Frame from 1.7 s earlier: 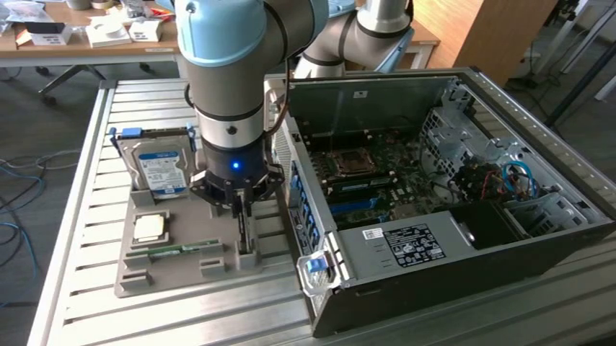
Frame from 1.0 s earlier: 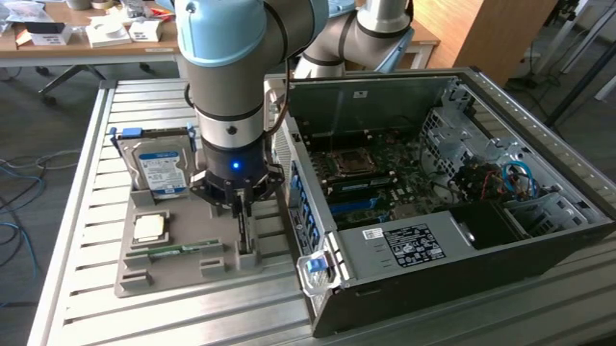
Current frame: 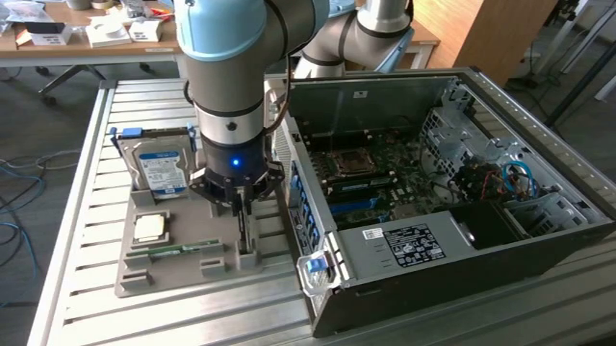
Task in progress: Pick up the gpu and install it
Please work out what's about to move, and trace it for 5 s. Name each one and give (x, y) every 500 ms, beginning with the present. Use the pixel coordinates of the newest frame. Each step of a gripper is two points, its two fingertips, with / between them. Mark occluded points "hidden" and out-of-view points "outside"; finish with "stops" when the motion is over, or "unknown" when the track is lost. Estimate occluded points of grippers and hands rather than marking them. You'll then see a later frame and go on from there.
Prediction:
graphics card with black fan: (244, 218) (243, 213) (242, 208) (242, 203) (241, 197) (241, 191) (240, 180) (240, 169) (239, 157) (239, 145) (238, 133)
gripper: (249, 210)/(239, 212) (249, 206)/(239, 207) (249, 200)/(238, 201) (248, 195)/(237, 196) (248, 191)/(237, 193) (248, 183)/(236, 185) (247, 174)/(235, 176) (247, 164)/(234, 166) (246, 154)/(233, 155) (245, 142)/(232, 144) (245, 131)/(231, 132)

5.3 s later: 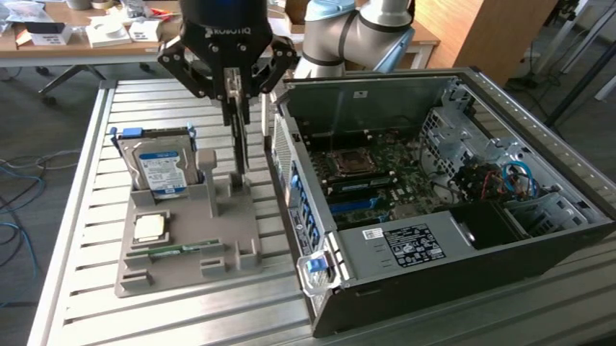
graphics card with black fan: (238, 126) (237, 119) (237, 111) (237, 107) (238, 105) (245, 103) (256, 102) (270, 101) (290, 101) (308, 100) (327, 99)
gripper: (244, 124)/(230, 125) (244, 114)/(229, 115) (243, 108)/(229, 109) (243, 103)/(228, 104) (243, 102)/(228, 104) (247, 102)/(233, 103) (259, 101)/(245, 102) (274, 100)/(259, 101) (291, 98)/(277, 99) (310, 96)/(296, 97) (327, 94)/(314, 95)

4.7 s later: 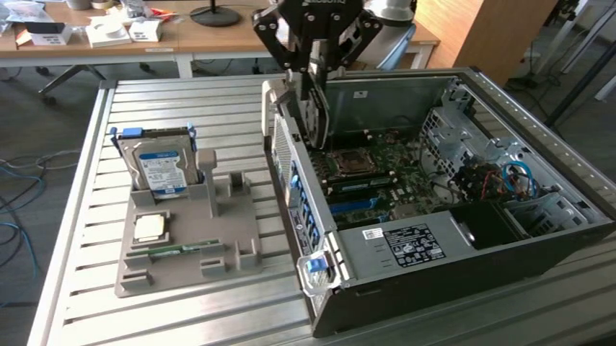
graphics card with black fan: (316, 100) (335, 99) (351, 98) (366, 97) (376, 96) (385, 95) (395, 94) (405, 93) (414, 92) (424, 91) (425, 90)
gripper: (317, 96)/(304, 96) (334, 94)/(321, 95) (351, 92)/(339, 93) (368, 91)/(355, 91) (384, 89)/(372, 90) (399, 87)/(387, 88) (412, 86)/(401, 87) (413, 86)/(402, 87) (422, 85)/(411, 86) (431, 85)/(420, 86) (434, 85)/(423, 86)

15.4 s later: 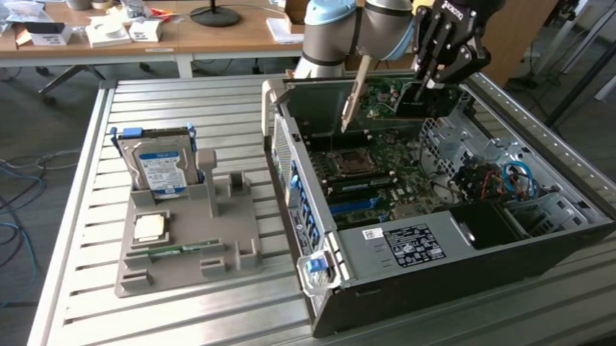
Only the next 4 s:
graphics card with black fan: (406, 97) (407, 99) (408, 100) (408, 101) (407, 103) (405, 106) (403, 109) (401, 113) (397, 118)
gripper: (417, 90)/(422, 97) (418, 91)/(423, 98) (418, 91)/(423, 99) (419, 93)/(424, 100) (418, 94)/(424, 101) (416, 96)/(422, 103) (414, 99)/(420, 106) (412, 104)/(417, 111) (410, 109)/(415, 116)

